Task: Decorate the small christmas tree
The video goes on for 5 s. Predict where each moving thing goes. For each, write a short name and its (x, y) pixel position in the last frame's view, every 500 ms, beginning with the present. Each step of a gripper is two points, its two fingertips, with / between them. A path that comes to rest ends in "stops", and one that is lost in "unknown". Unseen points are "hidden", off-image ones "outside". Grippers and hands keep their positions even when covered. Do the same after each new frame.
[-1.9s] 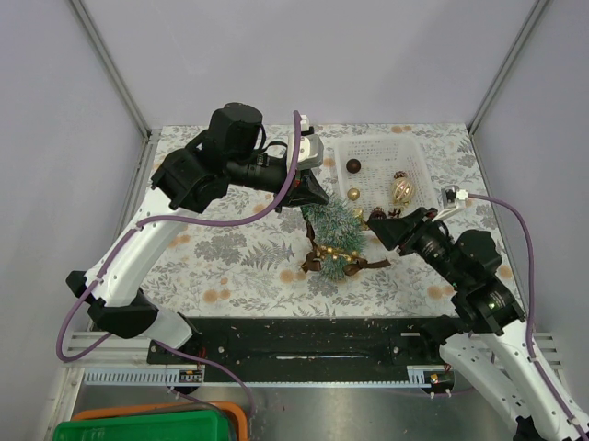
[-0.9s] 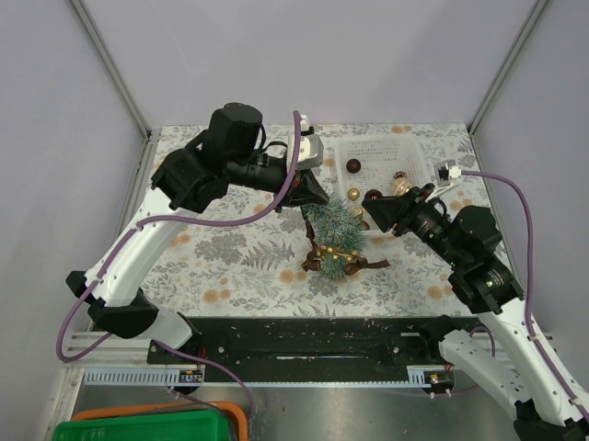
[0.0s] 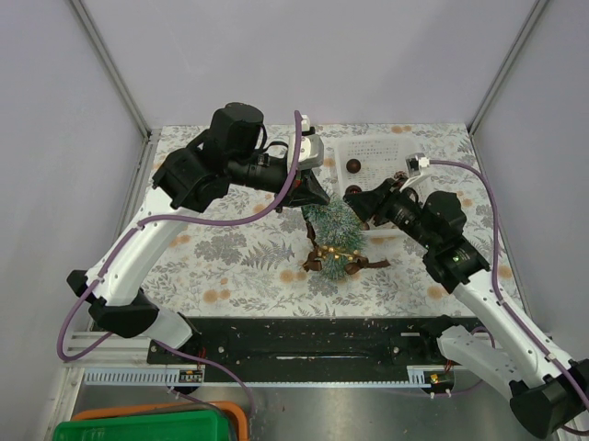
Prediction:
glossy dark red bauble: (353, 194) (358, 199) (357, 207) (363, 218) (375, 277) (391, 320) (403, 322) stops
robot's left gripper: (330, 202)/(330, 202) (331, 202)/(331, 202) (331, 202)/(331, 202) (331, 202)/(331, 202) (331, 202)/(331, 202) (331, 202)/(331, 202) (326, 190)/(326, 197) (323, 187)/(323, 199) stops
robot's right gripper: (345, 196)/(354, 194) (349, 202)/(357, 200) (349, 204)/(361, 202) (354, 209)/(369, 207) (363, 206)/(382, 204) (370, 203)/(393, 205) (381, 164)/(402, 172) (355, 165)/(371, 171) (347, 155)/(361, 160) (346, 164)/(360, 166) (350, 168)/(363, 169)

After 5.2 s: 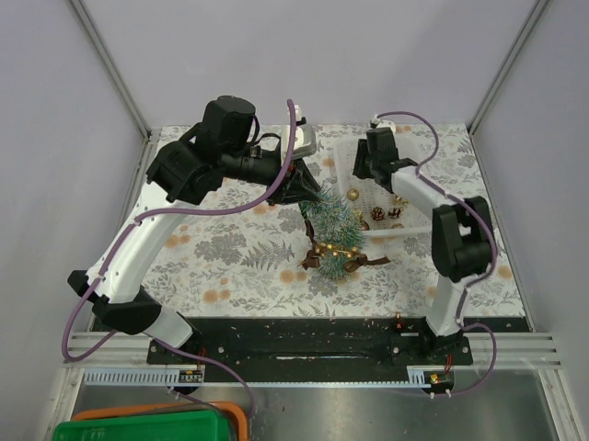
matte brown bauble: (362, 172) (379, 183) (367, 201) (363, 206) (361, 213) (365, 212) (371, 202) (369, 209) (364, 213) (361, 217) (358, 214)
robot's right gripper: (358, 168)/(372, 169) (379, 178)/(391, 182) (370, 196)/(376, 199) (366, 202)/(369, 204) (365, 206)/(368, 208) (365, 215)/(370, 217) (374, 195)/(381, 196) (372, 204)/(378, 205) (366, 207)/(370, 209) (364, 212)/(367, 213) (362, 210)/(365, 210)

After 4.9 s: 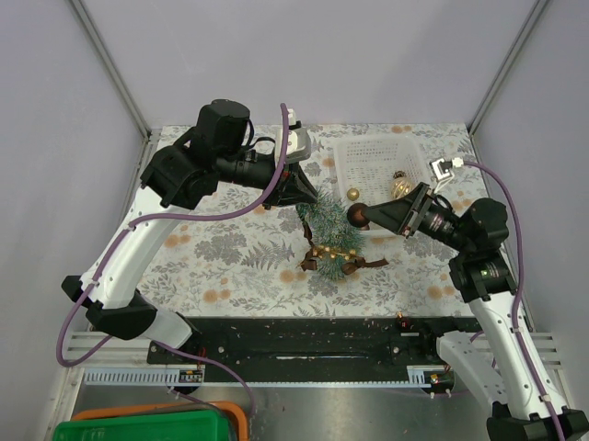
matte brown bauble: (359, 215) (354, 205) (351, 199) (357, 219) (362, 228) (368, 236) (375, 244) (404, 270) (428, 265) (472, 282) (497, 291)
frosted pine cone: hidden (377, 213) (377, 213) hidden (377, 213) (377, 213) (377, 213) (377, 213) (377, 213) (374, 207) (369, 198)
robot's right gripper: (362, 210)/(365, 210) (359, 200)/(361, 200) (354, 194)/(356, 196) (360, 215)/(364, 215) (363, 223)/(368, 225) (363, 226)/(373, 229) (366, 230)/(378, 232) (368, 230)/(382, 233) (374, 208)/(389, 213) (367, 210)/(382, 216) (369, 209)/(382, 214)

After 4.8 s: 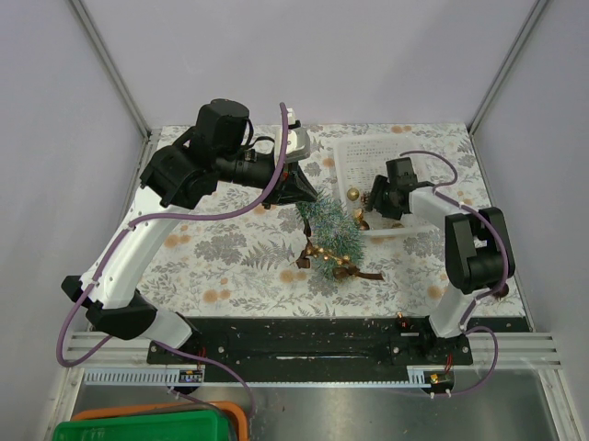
matte brown bauble: (500, 289) (493, 294) (496, 306) hidden hidden hidden (493, 305) (492, 304) (492, 297) stops
robot's right gripper: (368, 209)/(384, 215) (367, 202)/(381, 206) (368, 198)/(376, 200) (373, 193)/(376, 193) (385, 193)/(388, 193) (366, 200)/(381, 205) (359, 184)/(376, 188) (362, 186)/(381, 186) (363, 186)/(383, 187) (363, 187)/(381, 187) (365, 185)/(377, 186)

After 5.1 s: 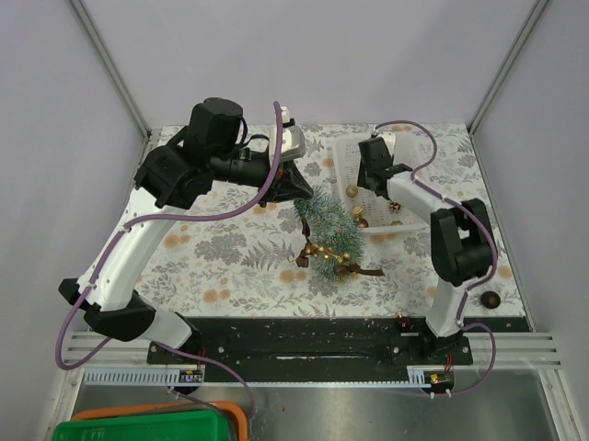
frosted pine cone: hidden (384, 187) (378, 205) (367, 212) (371, 209) (367, 206) (365, 204) (365, 201) (362, 196) (362, 206) (365, 216)
robot's right gripper: (367, 180)/(379, 182) (383, 175)/(394, 179) (377, 201)/(383, 202) (368, 206)/(372, 208) (371, 202)/(375, 203) (370, 196)/(373, 198) (367, 198)/(369, 201) (368, 194)/(368, 197) (364, 191)/(363, 194) (362, 197)/(362, 200) (368, 211)/(369, 214)

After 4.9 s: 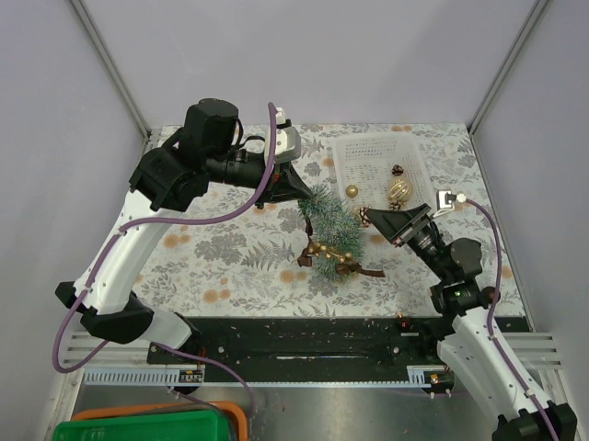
frosted pine cone: (364, 216) (368, 220) (369, 218) (368, 210) (366, 205) (361, 198) (359, 199) (358, 201) (357, 205) (360, 212) (363, 219)
robot's right gripper: (367, 210)/(368, 212) (369, 215)/(371, 218) (373, 212)/(375, 212) (368, 205)/(371, 206) (369, 200)/(372, 201) (360, 192)/(363, 193) (360, 196)/(363, 196) (359, 196)/(362, 197) (358, 199)/(362, 200) (358, 201)/(364, 203) (358, 207)/(367, 209)

